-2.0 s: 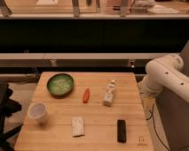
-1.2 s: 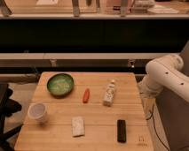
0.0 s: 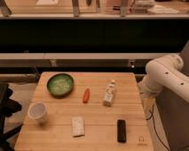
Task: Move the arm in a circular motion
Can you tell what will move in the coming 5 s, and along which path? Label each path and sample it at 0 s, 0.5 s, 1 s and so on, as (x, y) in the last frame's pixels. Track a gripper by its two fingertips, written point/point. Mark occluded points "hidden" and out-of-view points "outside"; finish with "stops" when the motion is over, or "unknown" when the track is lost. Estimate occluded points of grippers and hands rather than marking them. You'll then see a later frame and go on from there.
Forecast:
robot's right gripper: (147, 109)/(141, 87) (146, 108)/(140, 87) (137, 101)/(132, 81) (128, 98)/(124, 79) (123, 96)/(118, 77) (113, 97)/(107, 78) (109, 101)/(103, 81) (111, 104)/(104, 84) (115, 104)/(110, 84) (120, 105)/(115, 85) (122, 105)/(118, 85)

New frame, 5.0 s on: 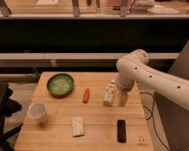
robot's right gripper: (122, 105)/(118, 85) (121, 100)/(118, 81) (116, 99)/(114, 80) (112, 98)/(109, 80) (106, 100)/(103, 81) (110, 104)/(107, 84) (111, 105)/(109, 85) (117, 105)/(116, 86) (117, 103)/(116, 83) (116, 101)/(117, 82) (115, 99)/(116, 81)

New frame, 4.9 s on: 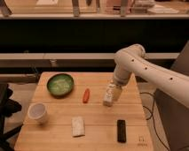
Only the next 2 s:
robot's right gripper: (115, 99)/(116, 81) (110, 99)/(112, 80) (109, 99)/(111, 81) (107, 100)/(109, 82) (108, 102)/(111, 83)

